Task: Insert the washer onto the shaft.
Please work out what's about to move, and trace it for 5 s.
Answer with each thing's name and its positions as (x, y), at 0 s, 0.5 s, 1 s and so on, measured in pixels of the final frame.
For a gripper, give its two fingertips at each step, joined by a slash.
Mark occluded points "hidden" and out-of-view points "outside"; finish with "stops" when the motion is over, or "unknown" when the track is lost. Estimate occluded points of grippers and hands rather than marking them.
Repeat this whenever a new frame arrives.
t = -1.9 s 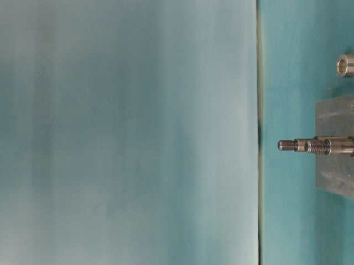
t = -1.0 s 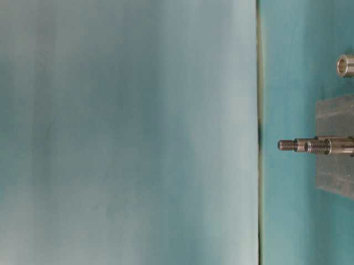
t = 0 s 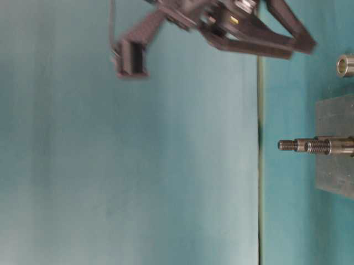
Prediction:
metal ring washer: (346, 66) (346, 66) (346, 66) (321, 81) (296, 96) (262, 129) (267, 141) (273, 148) (281, 147) (289, 145) (299, 145)
robot's right gripper: (317, 50)/(290, 58) (350, 63)/(320, 67) outside/(332, 69) outside/(345, 68) (324, 83)/(312, 83) (263, 133)/(254, 132) (279, 152)/(268, 150) (278, 150)/(267, 148) (283, 147)/(272, 145) (296, 149)/(284, 148) (319, 151)/(292, 145)

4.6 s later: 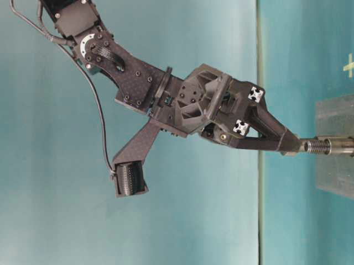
metal ring washer: (290, 145) (301, 145) (311, 145) stops
metal ring washer: hidden hidden hidden hidden hidden hidden hidden (319, 87) (306, 122) (310, 145) (330, 146)
robot's right gripper: (297, 149)/(284, 147) (322, 151)/(297, 145) (298, 150)/(280, 141) (316, 96)/(294, 98) outside/(341, 65) outside outside (351, 64)/(337, 68) (299, 134)/(289, 132) (313, 148)/(301, 146) (329, 153)/(315, 150)

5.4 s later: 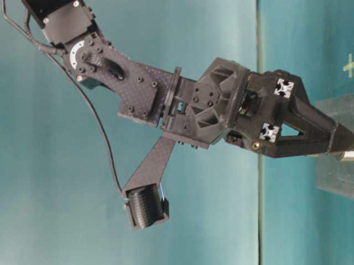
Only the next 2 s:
robot's right gripper: outside/(326, 146) (353, 158)/(323, 151) outside/(333, 154) (305, 158)/(286, 152) (231, 126)/(224, 125)

